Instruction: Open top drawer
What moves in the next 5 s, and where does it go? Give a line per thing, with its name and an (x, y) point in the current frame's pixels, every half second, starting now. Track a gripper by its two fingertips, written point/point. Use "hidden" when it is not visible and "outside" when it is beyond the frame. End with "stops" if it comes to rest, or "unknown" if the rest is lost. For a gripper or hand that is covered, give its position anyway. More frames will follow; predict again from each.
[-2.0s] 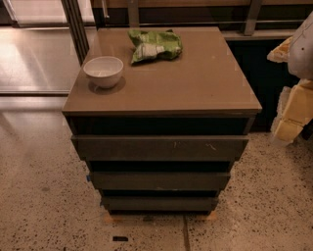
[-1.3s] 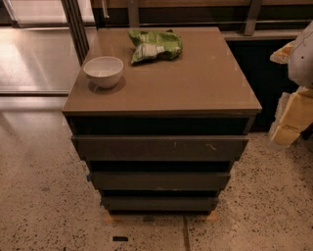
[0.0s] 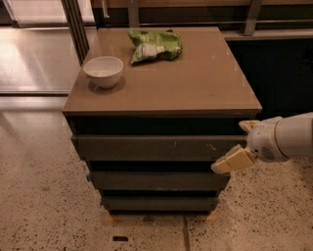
robot gripper: (212, 168)/(240, 124) (218, 154)/(231, 134) (223, 145)/(224, 142) (220, 159)/(222, 155) (212, 168)/(215, 163) (209, 161)/(212, 157) (207, 157)/(210, 153) (203, 147)/(207, 143) (201, 138)/(204, 133) (202, 135)/(206, 130) (202, 129)/(206, 125)

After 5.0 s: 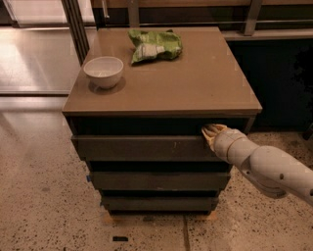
grey top drawer: (159, 131) (159, 131) (159, 131) (160, 132) (160, 133) (160, 134) (160, 136) (160, 138) (160, 142) (160, 145) (159, 148)
robot gripper: (202, 129)/(206, 125) (203, 126)/(207, 122) (204, 125)/(208, 121) (204, 125)/(209, 121) (205, 125)/(209, 122) (207, 127)/(210, 123) (207, 128)/(211, 124) (208, 130)/(211, 126) (208, 133)/(211, 130) (209, 137)/(211, 134) (208, 141)/(210, 138)

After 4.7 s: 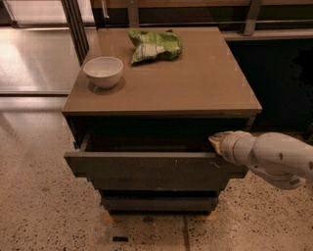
grey top drawer: (159, 146) (159, 149) (159, 156) (159, 162) (159, 164) (159, 167) (160, 170) (160, 173) stops
robot gripper: (209, 139)/(211, 136) (207, 142)/(210, 139) (211, 152)/(213, 149) (215, 160)/(217, 157) (214, 163)/(216, 160) (213, 168)/(216, 165) (213, 171)/(215, 168) (212, 174)/(214, 171) (210, 169)/(212, 166) (208, 160)/(211, 156) (204, 163)/(218, 148)

